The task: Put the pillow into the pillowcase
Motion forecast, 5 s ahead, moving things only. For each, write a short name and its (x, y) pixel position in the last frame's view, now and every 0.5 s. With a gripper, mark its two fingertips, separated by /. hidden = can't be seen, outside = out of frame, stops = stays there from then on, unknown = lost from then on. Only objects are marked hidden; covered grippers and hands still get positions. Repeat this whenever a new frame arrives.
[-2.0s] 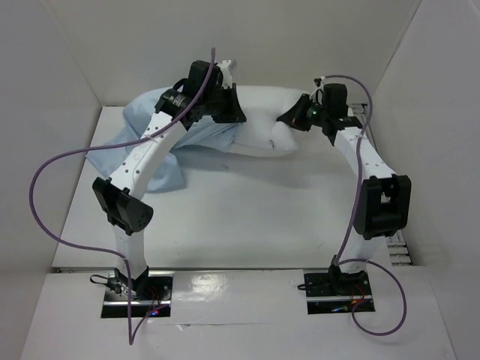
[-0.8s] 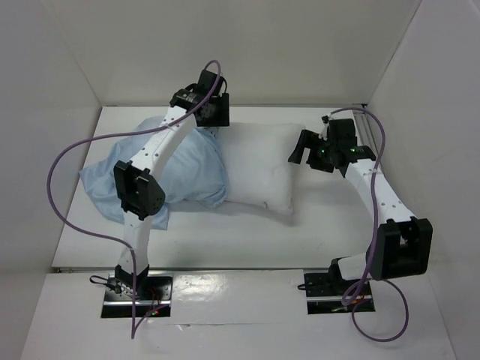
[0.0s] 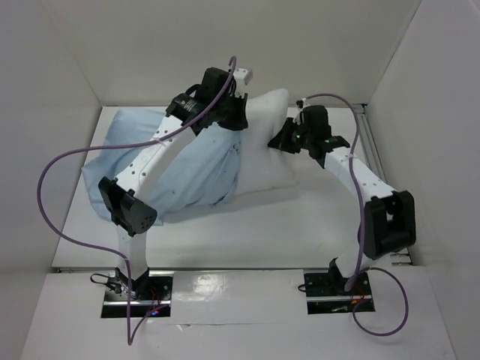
white pillow: (222, 155) (218, 174) (236, 175) (235, 155) (242, 150) (245, 148) (237, 140) (218, 124) (220, 145) (223, 160) (227, 153)
light blue pillowcase: (165, 165) (180, 196) (181, 155) (196, 128) (202, 124) (203, 124) (198, 119) (185, 115) (185, 136) (191, 135) (199, 128)
robot's left gripper: (249, 125)/(249, 125) (280, 129)/(280, 129) (272, 129)/(272, 129) (264, 146)/(281, 148) (197, 163)/(220, 165) (203, 176)/(220, 180) (221, 173)/(221, 173) (268, 134)/(268, 134) (263, 137)/(263, 137) (274, 133)/(274, 133) (245, 102)/(258, 104)
robot's right gripper: (269, 144)/(269, 144) (274, 150)/(275, 150) (278, 190)/(278, 191) (277, 168)/(291, 176) (298, 151)/(316, 164) (293, 160)/(311, 173) (273, 188)/(278, 192) (272, 133)/(272, 133) (287, 160)/(287, 160) (277, 192)/(277, 192) (298, 153)/(312, 169)

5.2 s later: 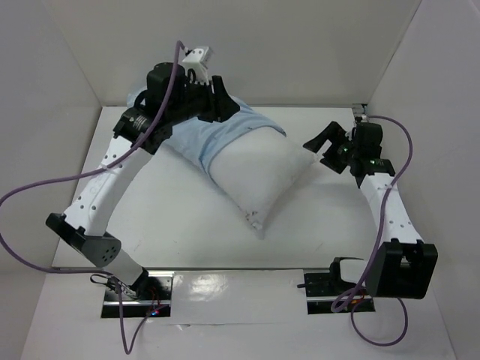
white pillow: (229, 150) (229, 150) (229, 150) (227, 145) (219, 126) (204, 159) (197, 175) (197, 175) (200, 173) (203, 171) (198, 174)
light blue pillowcase: (203, 125) (200, 122) (200, 122) (199, 121) (195, 124) (183, 160) (177, 178) (177, 178) (182, 174) stops
robot's left gripper: (227, 105)/(240, 107) (204, 165)/(221, 168) (200, 167)/(212, 168) (217, 168)/(217, 168) (273, 130)/(273, 130) (264, 168)/(278, 174) (254, 140)/(270, 143) (252, 135)/(252, 135) (277, 131)/(277, 131) (292, 131)/(292, 131) (243, 136)/(250, 137)
robot's right gripper: (305, 145)/(320, 160) (284, 166)/(301, 176) (280, 173)/(297, 183) (264, 185)/(274, 191) (272, 123)/(272, 124) (263, 181)/(277, 189) (285, 156)/(299, 166) (269, 158)/(279, 167) (264, 153)/(264, 153) (255, 167)/(255, 167) (286, 162)/(297, 172)

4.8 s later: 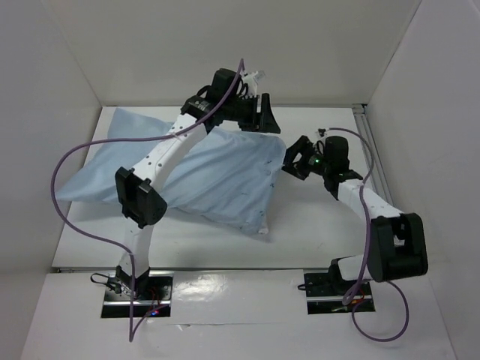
white pillow: (198, 174) (198, 174) (196, 173) (194, 158) (236, 152) (230, 152) stops
light blue pillowcase: (185, 173) (185, 173) (184, 172) (185, 157) (232, 148) (227, 148) stops
robot's left gripper: (268, 131)/(281, 131) (197, 162)/(209, 163) (190, 191)/(206, 191) (200, 171)/(212, 171) (205, 150)/(220, 151) (191, 214)/(210, 219) (198, 227)/(219, 234) (190, 230)/(209, 232) (194, 227)/(211, 228) (201, 221)/(201, 221) (183, 203)/(183, 203)
robot's right gripper: (273, 157)/(282, 167) (278, 186)/(293, 193) (251, 215)/(252, 215) (254, 191)/(254, 191) (227, 207)/(229, 206) (252, 203)/(271, 198) (272, 199)/(294, 201) (269, 200)/(291, 202) (269, 198)/(291, 201) (271, 197)/(293, 200) (290, 201)/(308, 208)

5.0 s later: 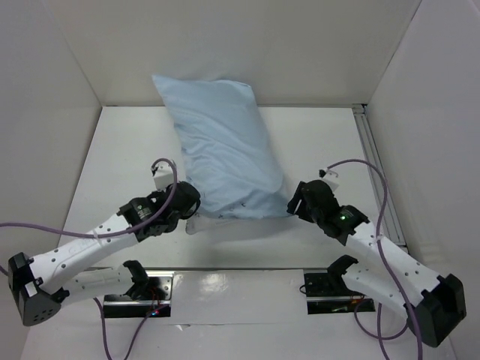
white pillow: (227, 153) (219, 154) (219, 155) (219, 155) (219, 155) (219, 154) (219, 154) (219, 154) (219, 153) (222, 131) (221, 120)
light blue pillowcase: (225, 148) (219, 150) (219, 150) (219, 150) (219, 150) (219, 149) (219, 148) (219, 148) (219, 148) (222, 127) (222, 117)
robot's left gripper: (182, 202)/(182, 202) (163, 189)/(163, 189) (162, 187)/(162, 187) (163, 188)/(163, 188) (163, 188)/(163, 188) (165, 187)/(165, 187) (166, 187)/(166, 187) (166, 186)/(166, 186) (167, 186)/(167, 186) (174, 160)/(174, 160) (125, 39)/(125, 39)
robot's right gripper: (289, 204)/(306, 211) (281, 218)/(297, 221) (273, 219)/(287, 219) (267, 231)/(280, 227) (263, 219)/(273, 217) (269, 216)/(269, 216) (273, 217)/(279, 217) (272, 218)/(278, 218) (271, 219)/(271, 219) (281, 176)/(281, 176) (311, 12)/(311, 12)

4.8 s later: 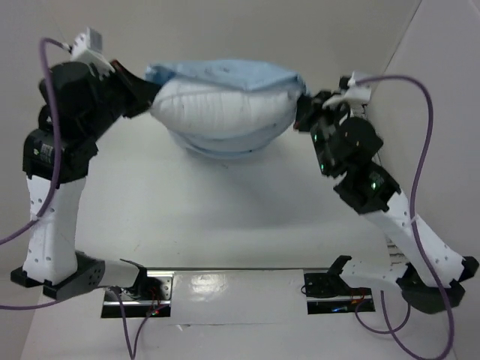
white pillow: (224, 107) (218, 134) (201, 99) (207, 95) (216, 96) (212, 96) (198, 94) (184, 93) (189, 99) (228, 150) (245, 187)
light blue pillowcase: (225, 105) (218, 131) (201, 93) (207, 88) (216, 88) (212, 85) (198, 85) (185, 86) (190, 93) (228, 148) (245, 188)
robot's left gripper: (159, 84)/(159, 84) (128, 32)/(128, 32) outside (120, 12)/(120, 12) (136, 24)/(136, 24) (66, 16)/(66, 16) (60, 8)/(60, 8) (92, 10)/(92, 10) (81, 5)/(81, 5) (139, 27)/(139, 20) (161, 68)/(164, 59)
robot's right gripper: (299, 93)/(299, 93) (307, 32)/(307, 32) (301, 5)/(301, 5) outside (299, 20)/(299, 20) outside outside (289, 41)/(289, 41) (266, 80)/(266, 80) (330, 129)/(330, 129) (296, 135)/(296, 135)

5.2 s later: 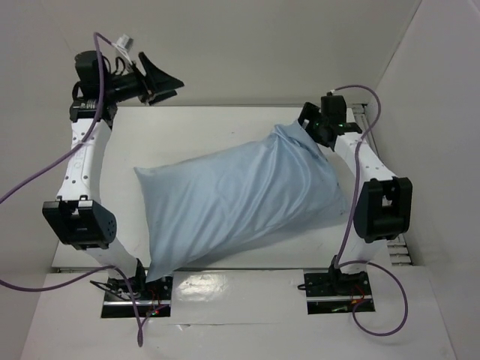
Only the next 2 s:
white pillow: (241, 192) (241, 194) (240, 194) (231, 178) (233, 178)
light blue pillowcase: (240, 193) (240, 195) (239, 196) (231, 178) (233, 178)
robot's left gripper: (177, 92)/(183, 83) (195, 182)/(212, 179) (192, 186)/(208, 182) (183, 129)/(202, 124) (157, 117)/(179, 114)
robot's right gripper: (295, 129)/(315, 139) (328, 122)/(349, 135) (274, 159)/(296, 166) (270, 129)/(295, 136) (345, 110)/(373, 125)

